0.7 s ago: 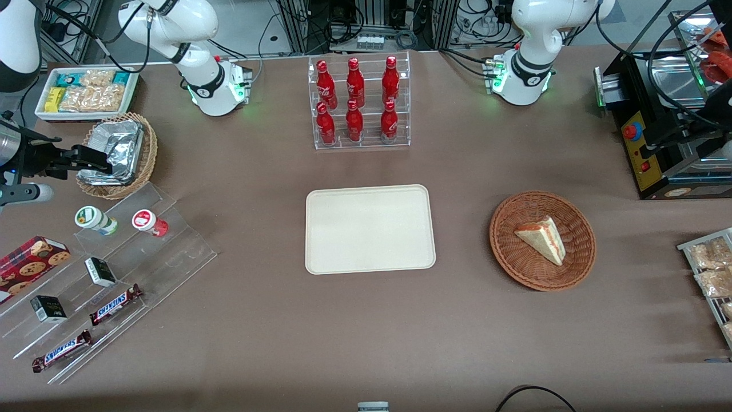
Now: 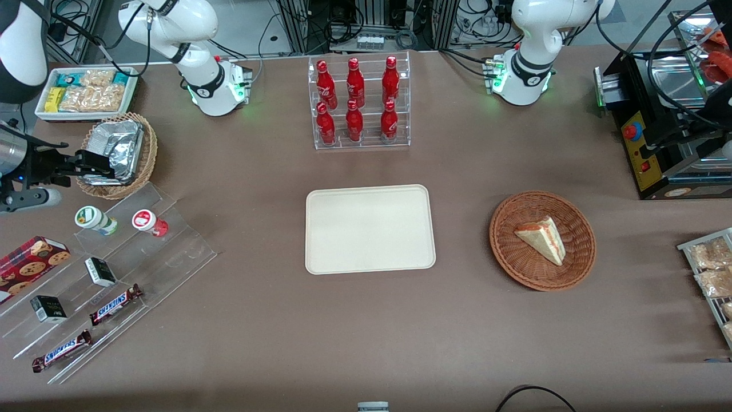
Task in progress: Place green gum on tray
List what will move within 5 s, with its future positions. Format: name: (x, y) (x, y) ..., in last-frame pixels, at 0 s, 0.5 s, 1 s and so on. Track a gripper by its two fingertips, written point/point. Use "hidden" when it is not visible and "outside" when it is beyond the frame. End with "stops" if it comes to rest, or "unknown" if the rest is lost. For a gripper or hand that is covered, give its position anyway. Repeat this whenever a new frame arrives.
gripper: (73, 184)/(113, 176) (66, 209)/(101, 188) (59, 222)/(92, 198) (65, 226)/(97, 203) (74, 228)/(105, 206) (84, 227)/(107, 211) (86, 226)/(105, 213) (71, 226)/(91, 211) (112, 226)/(132, 211) (186, 214)/(206, 203) (248, 210)/(269, 203)

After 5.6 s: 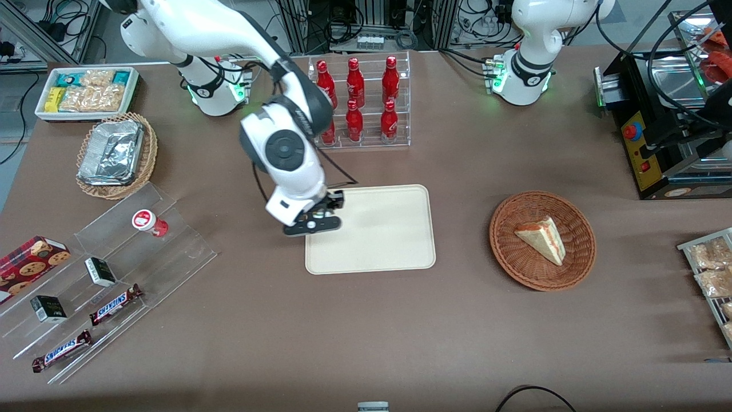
gripper: (312, 214)/(332, 211) (347, 221)/(366, 219) (353, 227)/(372, 226) (356, 230)/(374, 229) (347, 232)/(377, 229) (348, 233)/(378, 230) (331, 224)/(364, 218) (297, 214)/(332, 206) (258, 218)/(295, 211) (174, 227)/(213, 227) (113, 209)/(153, 209)

